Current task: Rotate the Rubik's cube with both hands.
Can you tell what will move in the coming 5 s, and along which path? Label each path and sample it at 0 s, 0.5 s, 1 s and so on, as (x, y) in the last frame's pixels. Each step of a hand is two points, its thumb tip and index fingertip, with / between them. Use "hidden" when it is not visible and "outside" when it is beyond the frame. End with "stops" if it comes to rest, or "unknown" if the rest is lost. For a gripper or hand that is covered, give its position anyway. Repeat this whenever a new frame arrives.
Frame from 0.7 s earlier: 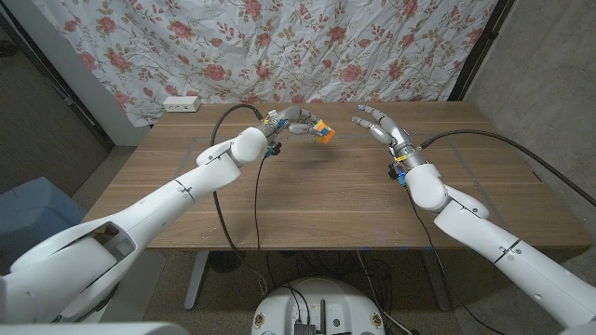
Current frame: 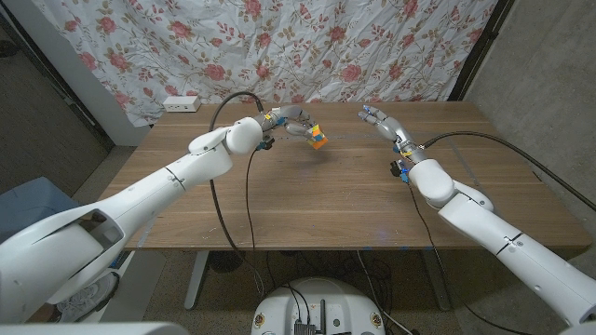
Rubik's cube: (316, 137) (311, 141) (306, 145) (301, 150) (299, 155) (299, 158) stops
left hand: (312, 139)/(316, 128) (307, 143)/(312, 132) (303, 148)/(308, 137) (298, 153)/(304, 142) (296, 157)/(302, 147) (296, 160)/(301, 150) (296, 161)/(302, 152) (297, 162)/(302, 153) (296, 164)/(302, 152) (295, 165)/(303, 149) (298, 165)/(302, 143)
right hand: (359, 114)/(363, 107) (363, 119)/(367, 108) (368, 124)/(370, 108) (372, 128)/(373, 109) (371, 131)/(376, 110) (371, 133)/(377, 114) (372, 135)/(379, 117) (374, 138)/(381, 120) (376, 140)/(383, 122) stops

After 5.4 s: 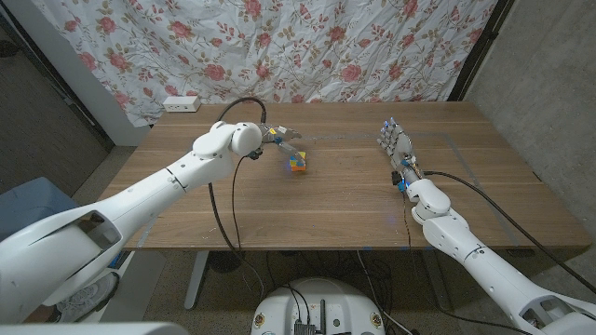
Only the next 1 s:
left hand: (303, 161)/(301, 136) (305, 151)/(298, 128) (303, 141)/(292, 125)

